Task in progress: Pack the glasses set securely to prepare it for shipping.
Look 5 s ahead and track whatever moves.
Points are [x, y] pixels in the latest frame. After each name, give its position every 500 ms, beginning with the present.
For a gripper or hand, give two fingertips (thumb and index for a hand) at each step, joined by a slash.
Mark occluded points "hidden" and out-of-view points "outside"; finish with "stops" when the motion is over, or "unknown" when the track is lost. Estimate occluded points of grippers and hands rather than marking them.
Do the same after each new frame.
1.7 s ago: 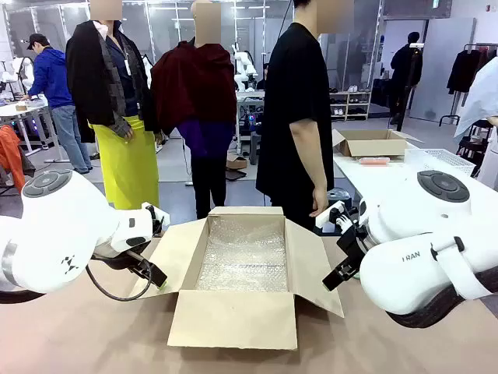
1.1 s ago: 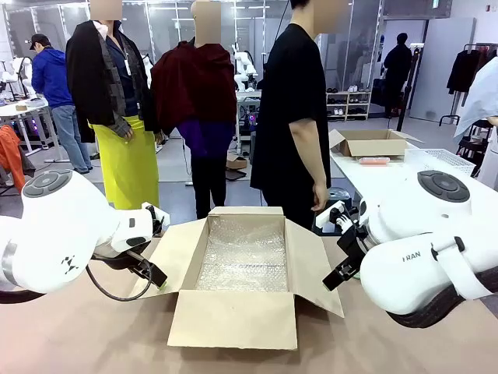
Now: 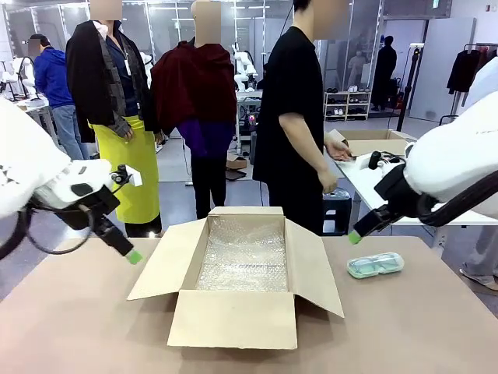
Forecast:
mint green glasses case: [375, 265] [375, 265] [375, 265] [375, 265] [375, 265] [375, 265] [375, 265] [375, 265] [377, 263] [374, 242] [349, 204]
pink glasses case: hidden hidden hidden hidden hidden hidden hidden [364, 126] [357, 132] [348, 136] hidden
hand on the left: [335, 187]/[328, 193] outside outside outside outside outside outside [369, 126]/[372, 136] [362, 133]/[362, 142] [349, 138]/[345, 148] [346, 142]/[345, 151]
hand on the right: [348, 148]/[352, 157] outside outside outside outside outside outside [356, 118]/[365, 122] outside outside outside
robot's left gripper: [139, 260]/[123, 245] [86, 265]/[89, 237] [77, 267]/[83, 237] stops
robot's right gripper: [374, 231]/[351, 240] [389, 217]/[384, 237] [389, 214]/[385, 235] [387, 216]/[394, 240] [385, 237]/[395, 258] [375, 249]/[385, 270] [370, 254]/[378, 276] [369, 267]/[372, 275] [368, 261]/[374, 276] [367, 240]/[372, 254] [343, 195]/[346, 208]

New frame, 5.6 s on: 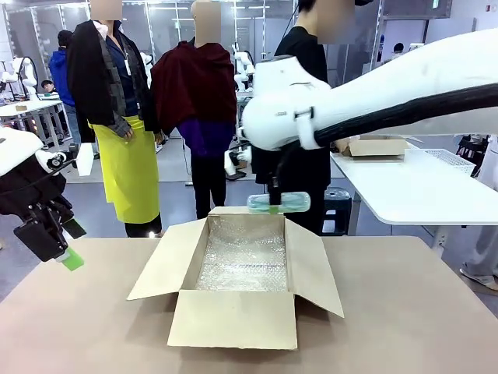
mint green glasses case: [279, 203] [259, 225] [244, 245] [246, 256] stops
pink glasses case: hidden hidden hidden hidden hidden hidden hidden [381, 233] [382, 249] [383, 255] [383, 255]
hand on the left: [348, 143]/[344, 152] outside outside outside outside outside [376, 201]/[380, 208] [374, 228]/[382, 236] [380, 243]/[388, 252] [369, 215]/[370, 223] [342, 197]/[336, 203]
hand on the right: outside outside outside outside outside outside outside [361, 157]/[360, 164] [357, 150]/[359, 160] [357, 149]/[358, 158] [352, 147]/[353, 155]
robot's right gripper: [271, 200]/[272, 213] [248, 215]/[247, 228] [241, 239]/[238, 252] [243, 235]/[240, 254] [244, 234]/[240, 253] [244, 235]/[240, 253] [244, 235]/[240, 253] [273, 215]/[268, 230] [335, 214]/[327, 225] [393, 217]/[380, 231] [435, 223]/[414, 238]

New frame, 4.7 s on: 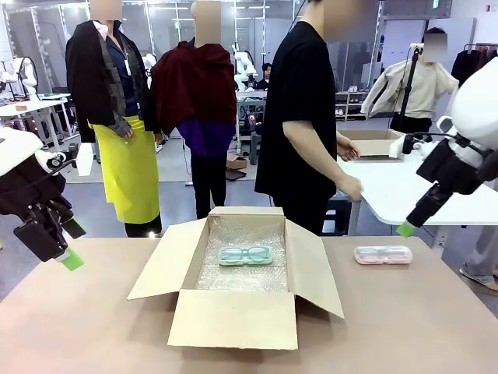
brown open cardboard box: [373, 143] [373, 143] [373, 143] [372, 144] [365, 147] [356, 148] stops
clear bubble wrap sheet: hidden hidden hidden hidden hidden hidden hidden hidden hidden [416, 192] [395, 190]
hand on the left: [360, 192]/[357, 200] [330, 199]/[322, 205] [329, 196]/[322, 201] [332, 197]/[324, 202] [353, 193]/[345, 200] [373, 183]/[368, 191] [364, 179]/[358, 186] outside outside [426, 185]/[428, 192] outside
hand on the right: [358, 150]/[357, 157] [349, 145]/[349, 153] [353, 136]/[355, 141] [355, 135]/[362, 136] [345, 140]/[349, 146] [337, 138]/[338, 145] [339, 139]/[340, 147] [339, 140]/[341, 148] outside outside outside
robot's right gripper: [414, 218]/[399, 233] [447, 225]/[421, 238] [453, 229]/[423, 237] [453, 229]/[422, 237] [443, 223]/[413, 231] [426, 206]/[400, 218] [392, 194]/[387, 213] [393, 206]/[403, 222] [394, 206]/[403, 222] [384, 224]/[394, 241] [381, 243]/[391, 260]

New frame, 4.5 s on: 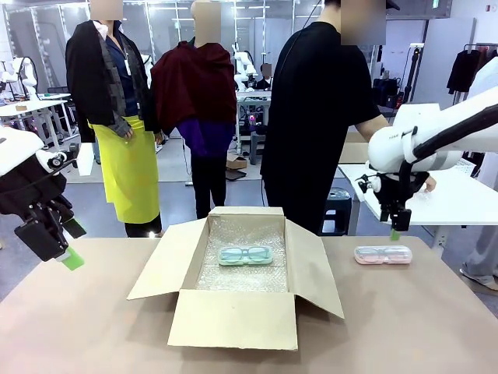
pink glasses case: [383, 255] [383, 255] [383, 255] [384, 256] [385, 257] [392, 242] [401, 218] [397, 202] [373, 198] [348, 193] [305, 196]
brown open cardboard box: [352, 148] [356, 148] [359, 148] [364, 155] [368, 161] [372, 162] [378, 163] [382, 164] [384, 164] stops
clear bubble wrap sheet: [416, 192] [395, 190] [373, 188] [395, 166] [409, 139] [399, 139] [389, 154] [383, 162] stops
hand on the left: [426, 185]/[428, 192] outside outside [440, 129]/[444, 136] [428, 113]/[430, 120] outside outside outside outside outside [375, 161]/[373, 168]
hand on the right: outside outside outside [337, 139]/[338, 146] [342, 140]/[340, 149] [348, 140]/[344, 150] [352, 139]/[349, 148] [354, 138]/[352, 147] outside outside outside
robot's right gripper: [384, 224]/[394, 241] [381, 243]/[391, 260] [377, 248]/[387, 265] [376, 253]/[384, 268] [376, 257]/[381, 266] [379, 250]/[386, 262] [393, 209]/[400, 221] [398, 203]/[404, 215] [397, 204]/[403, 217] [372, 198]/[380, 210] [297, 195]/[301, 206]

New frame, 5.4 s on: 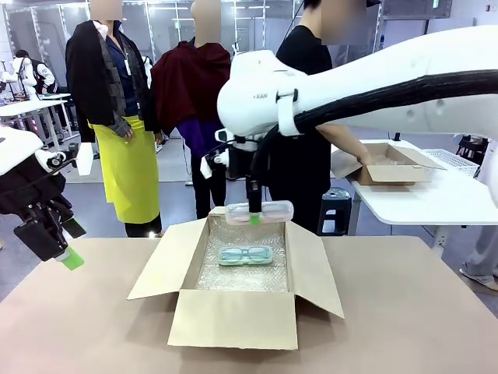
pink glasses case: [259, 212] [249, 231] [248, 247] [246, 263] [245, 279] stops
hand on the left: [372, 161]/[369, 168] [378, 159]/[375, 165] outside outside outside outside outside outside outside [332, 211]/[326, 218] [330, 209]/[324, 215]
robot's right gripper: [253, 212]/[254, 224] [244, 230]/[243, 242] [240, 251]/[239, 263] [242, 267]/[240, 279] [241, 271]/[239, 287] [240, 265]/[238, 281] [241, 265]/[239, 282] [241, 265]/[239, 282] [241, 265]/[239, 282] [254, 234]/[249, 248] [302, 201]/[292, 215]

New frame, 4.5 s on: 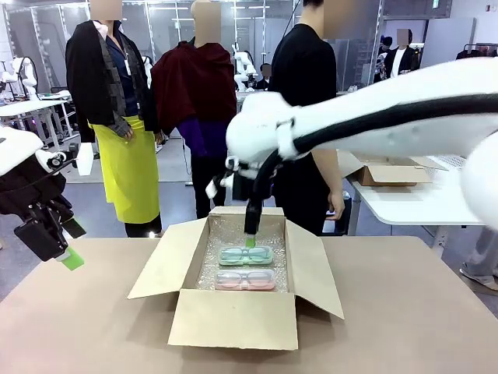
hand on the left: [332, 211]/[326, 218] [330, 209]/[324, 215] [328, 206]/[322, 212] [326, 203]/[320, 210] [322, 205]/[315, 211] [320, 206]/[314, 213] [321, 208]/[315, 214] [322, 208]/[316, 214] stops
robot's left gripper: [78, 266]/[83, 236] [78, 266]/[83, 236] [78, 266]/[83, 236] [78, 266]/[83, 236] [78, 266]/[83, 236] [86, 224]/[88, 220] [121, 199]/[119, 220] [122, 204]/[120, 225] [125, 210]/[123, 232] [132, 229]/[130, 252] [142, 236]/[141, 260]
robot's right gripper: [254, 234]/[249, 248] [302, 201]/[292, 215] [377, 212]/[360, 224] [400, 219]/[381, 229] stops

